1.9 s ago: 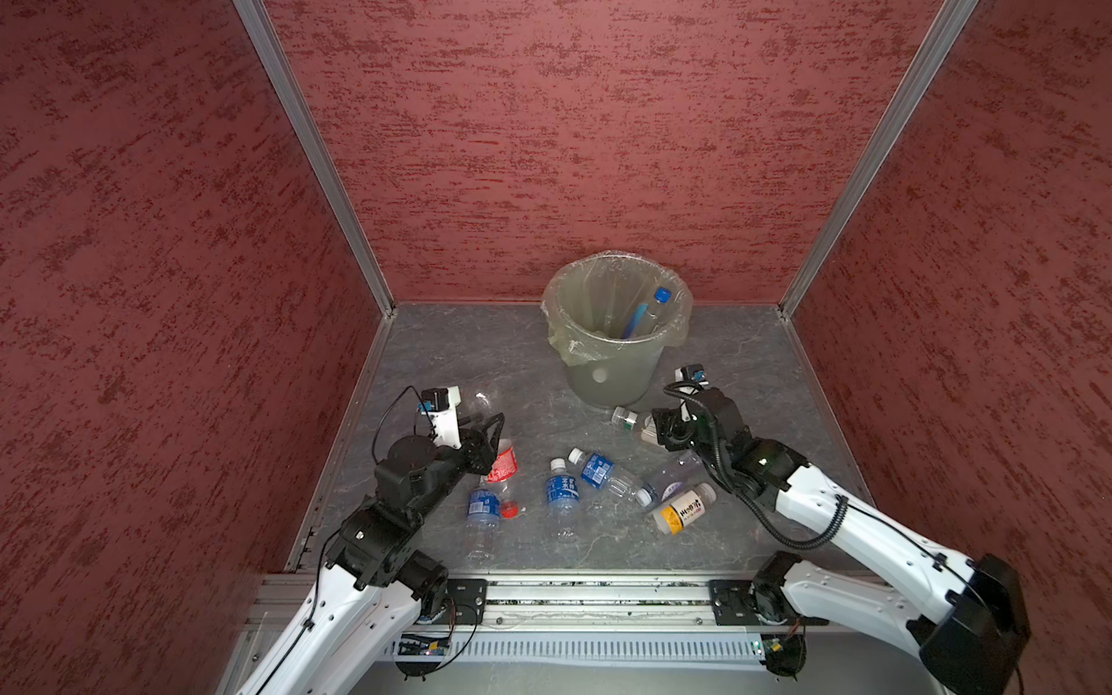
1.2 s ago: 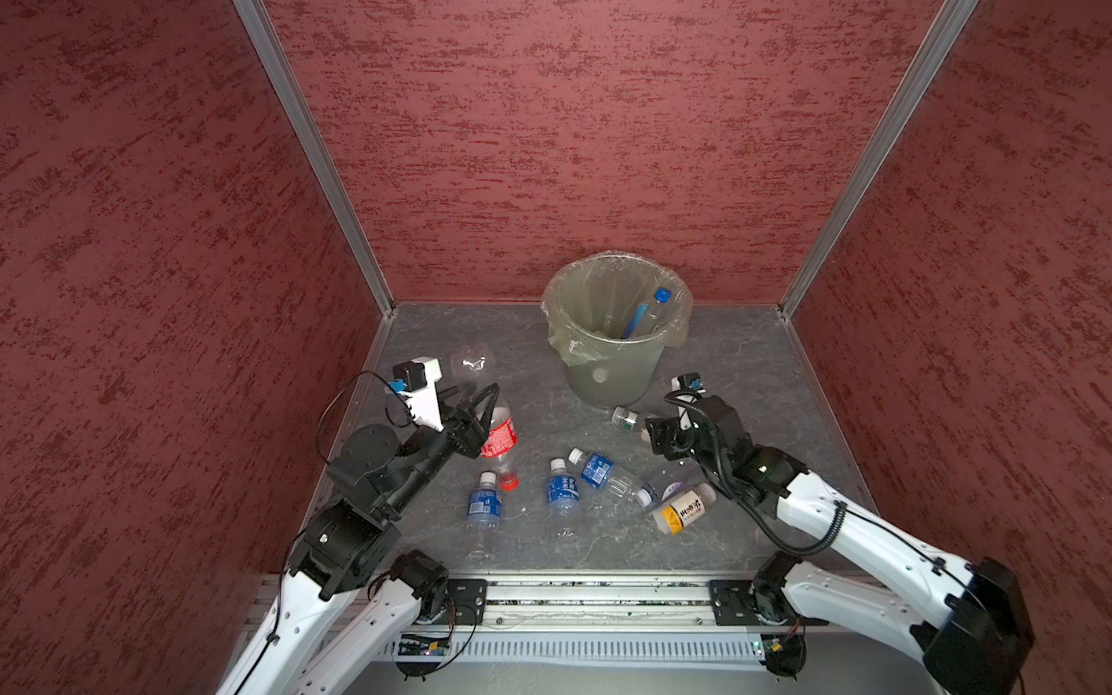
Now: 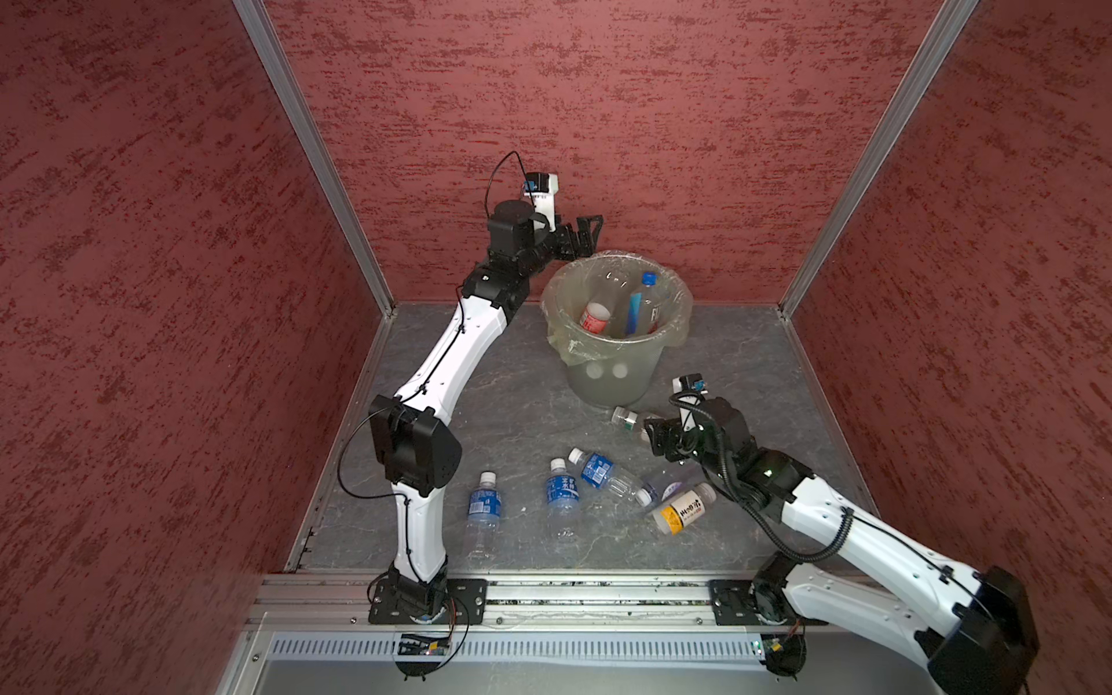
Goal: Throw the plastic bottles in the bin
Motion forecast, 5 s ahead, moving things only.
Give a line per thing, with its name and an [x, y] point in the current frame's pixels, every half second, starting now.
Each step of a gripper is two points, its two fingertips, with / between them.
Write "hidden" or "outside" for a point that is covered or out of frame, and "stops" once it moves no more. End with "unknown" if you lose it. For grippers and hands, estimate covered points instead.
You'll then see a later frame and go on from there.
blue-capped clear bottle: [641, 308] [612, 308] [603, 316] stops
blue-label bottle with white cap: [606, 476] [606, 476] [606, 476] [606, 476] [606, 476] [606, 476] [606, 476] [606, 476] [606, 473] [609, 461] [633, 441]
robot's left gripper: [561, 215]/[601, 217] [547, 231]/[589, 239] [518, 307]/[560, 315] [501, 372]/[541, 378] [500, 412]/[539, 416] [501, 429]/[539, 432] [501, 434]/[538, 436] stops
robot's right gripper: [645, 423]/[679, 416] [641, 427]/[675, 420] [641, 432]/[679, 424] [639, 429]/[680, 421] [626, 439]/[658, 427] [598, 470]/[625, 450] [591, 478]/[618, 457] [591, 479]/[613, 459] [588, 475]/[609, 456] [598, 466]/[617, 449] [619, 446]/[641, 431]

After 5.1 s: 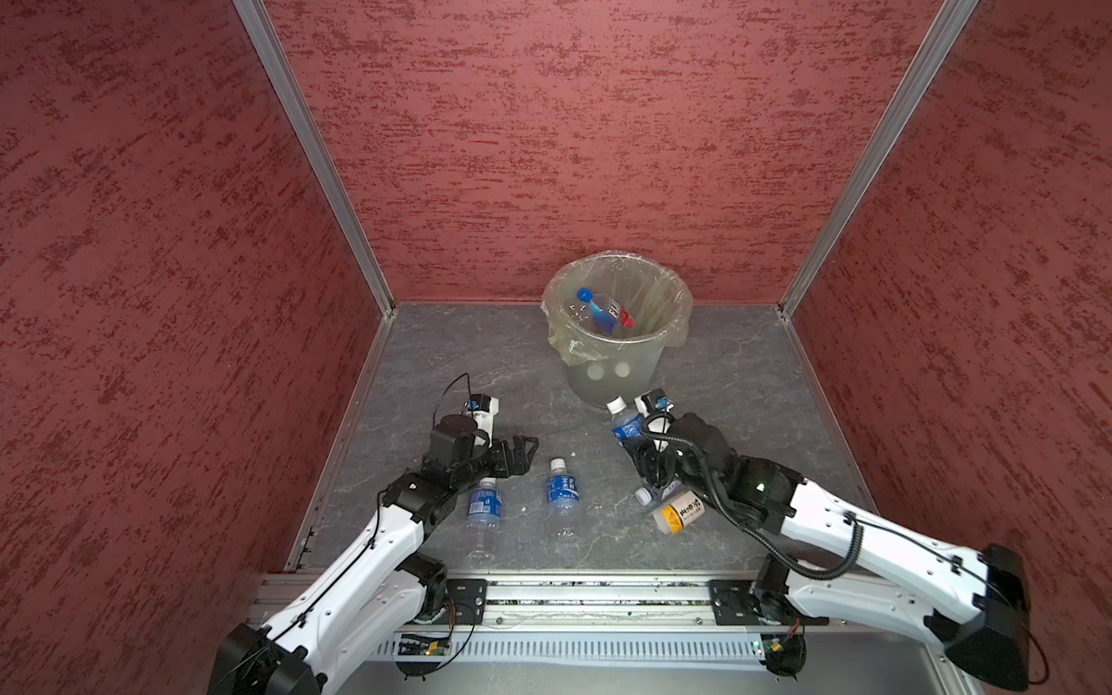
blue-label bottle with white cap: [636, 438] [673, 411] [675, 382] [652, 352] [630, 322] stops
robot's left gripper: [501, 442]/[537, 443] [506, 440]/[544, 443] [508, 444]/[546, 448] [512, 452]/[548, 456] [520, 459]/[559, 464] [529, 460]/[566, 465] [529, 465]/[569, 470] [529, 469]/[570, 474] [533, 484]/[575, 490] [541, 492]/[581, 498] [544, 498]/[582, 504]
robot's right gripper: [623, 441]/[646, 428] [664, 419]/[690, 410] [646, 347]/[678, 339] [631, 248]/[680, 245] [658, 277]/[708, 275] [661, 326]/[707, 324] [667, 362]/[711, 360] [671, 382]/[716, 380] stops

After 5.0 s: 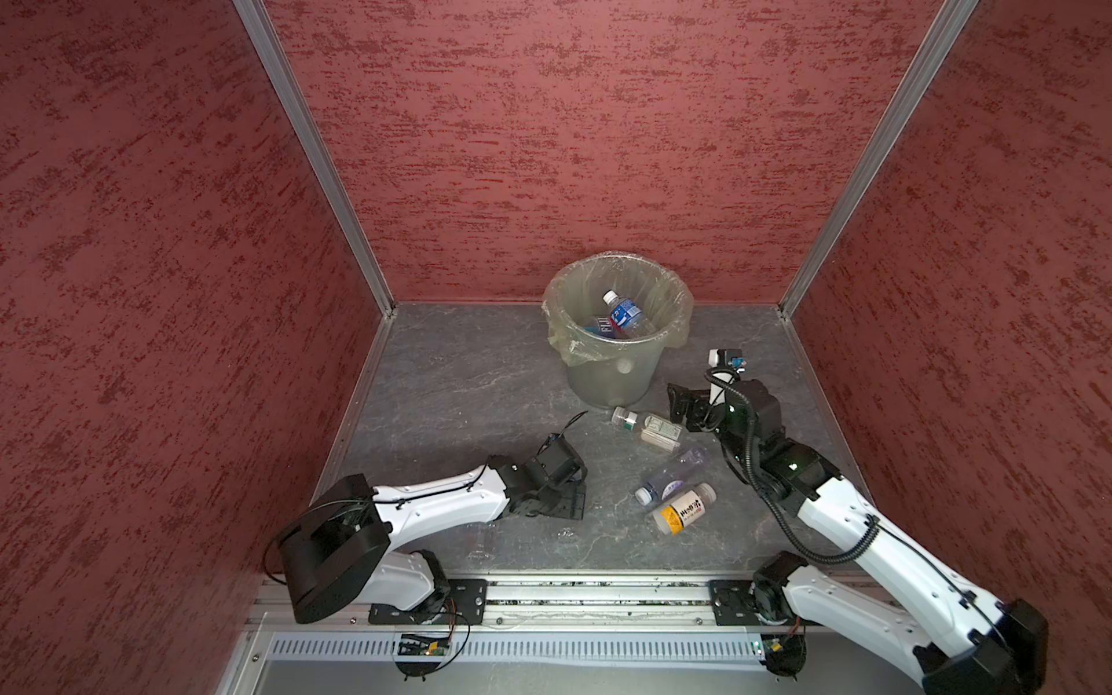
blue-label bottle with white cap: [563, 497] [563, 497] [565, 484] [557, 468] [544, 451] [552, 398] [604, 286] [610, 323] stops
robot's left gripper: [544, 498]/[582, 504] [554, 496]/[581, 500] [556, 485]/[579, 488] [549, 469]/[570, 474] [529, 459]/[549, 467] [534, 409]/[558, 422] [592, 232]/[635, 237] [563, 250]/[607, 255] [523, 319]/[566, 325] [509, 372]/[550, 376] [509, 418]/[548, 419]
robot's right gripper: [670, 386]/[714, 384] [672, 386]/[709, 385] [673, 386]/[708, 385] [672, 386]/[707, 385] [671, 387]/[706, 386] [671, 387]/[706, 386] [673, 386]/[709, 385] [673, 390]/[711, 389] [660, 403]/[703, 401] [657, 412]/[699, 410] [651, 426]/[692, 422]

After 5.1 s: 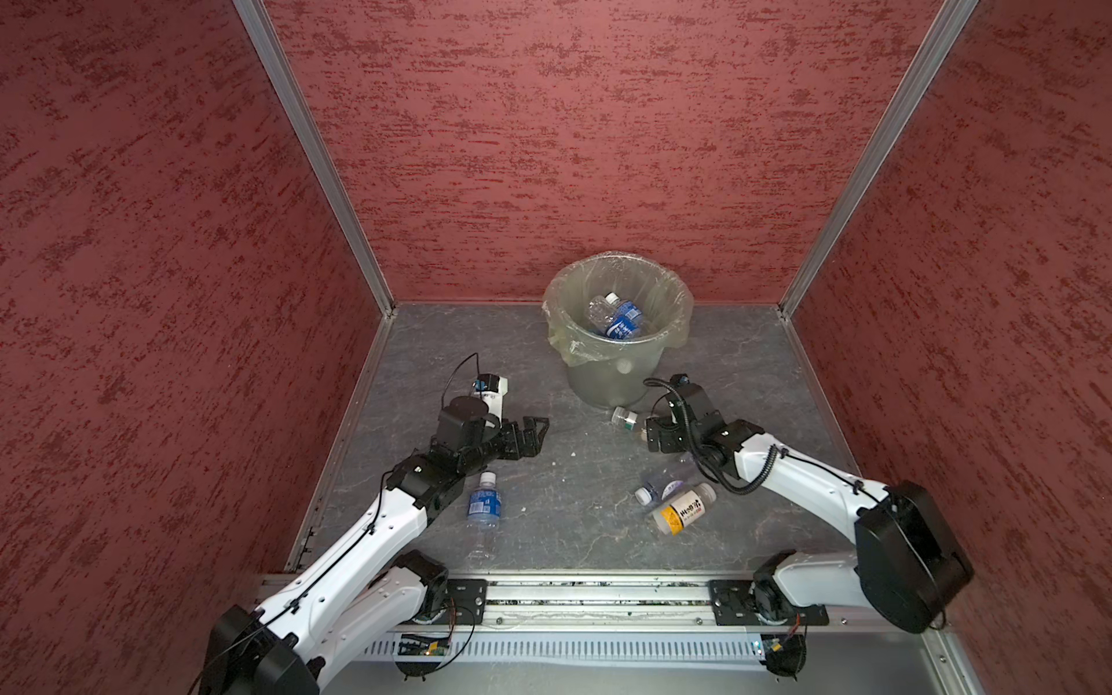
white-label bottle with green neck band: [648, 427] [636, 427] [608, 426] [591, 436] [589, 436] [591, 439] [593, 442] [595, 444] [600, 435] [627, 421] [667, 409]
robot's left gripper: [509, 422]/[547, 422] [507, 426]/[544, 426] [502, 425]/[538, 423] [500, 428]/[536, 425] [497, 429]/[533, 426] [496, 433]/[532, 429] [490, 435]/[526, 430] [489, 437]/[525, 432] [487, 440]/[524, 436] [487, 447]/[523, 442] [501, 451]/[538, 451]
robot's right gripper: [649, 429]/[690, 425] [633, 430]/[672, 424] [607, 446]/[642, 435] [598, 442]/[634, 426] [582, 439]/[615, 422] [576, 431]/[605, 418] [578, 439]/[601, 427] [581, 445]/[601, 434] [583, 438]/[603, 426] [610, 431]/[633, 419] [654, 418]/[680, 409]

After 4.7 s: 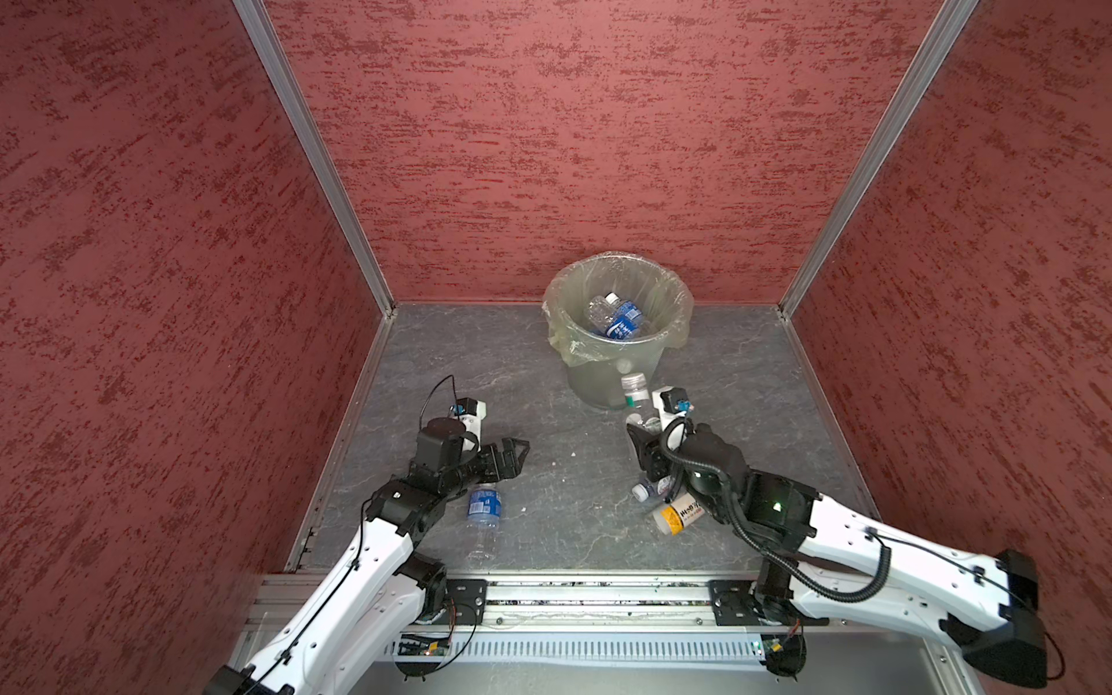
white-label bottle with green neck band: [643, 415] [683, 405] [650, 341] [635, 311] [641, 323] stops
robot's left gripper: [491, 450]/[528, 446] [506, 451]/[544, 452] [513, 447]/[552, 450] [509, 449]/[547, 454] [502, 459]/[541, 461] [490, 469]/[534, 468] [472, 491]/[517, 484] [466, 506]/[511, 496] [468, 514]/[510, 504] [480, 514]/[512, 507] [493, 505]/[520, 501]
robot's right gripper: [629, 427]/[653, 416] [667, 413]/[693, 405] [654, 353]/[687, 345] [633, 252]/[683, 250] [660, 254]/[711, 253] [647, 336]/[693, 332] [646, 368]/[690, 363] [651, 381]/[690, 377] [653, 392]/[689, 387] stops

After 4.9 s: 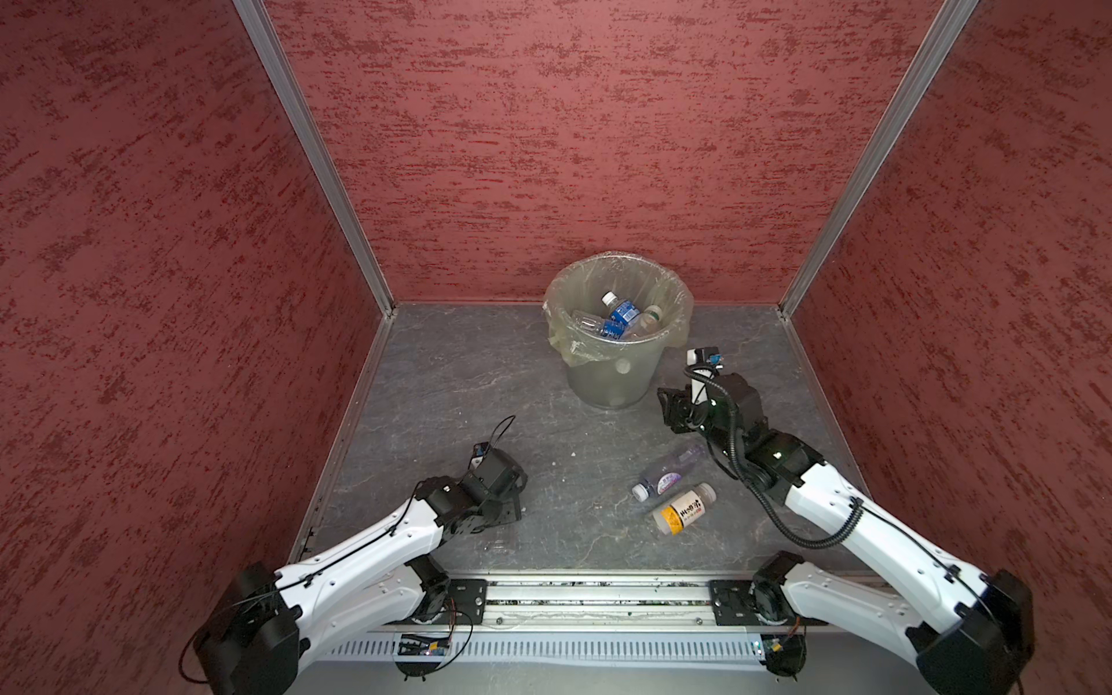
blue-label bottle with white cap: hidden [511, 483] [537, 416] [595, 320] [617, 286] stops
robot's left gripper: [489, 509]/[517, 504] [502, 480]/[526, 480] [525, 415]/[550, 424] [586, 212]/[630, 216] [571, 254]/[613, 257] [549, 299]/[590, 306] [543, 362]/[582, 375] [545, 418]/[581, 433] [538, 438]/[573, 455] stops
robot's right gripper: [658, 391]/[684, 388] [658, 396]/[684, 393] [658, 397]/[684, 394] [661, 396]/[687, 393] [663, 397]/[696, 395] [662, 417]/[700, 417] [658, 439]/[696, 443] [657, 456]/[694, 463] [652, 459]/[689, 466] [637, 446]/[669, 450] [632, 450]/[654, 451]

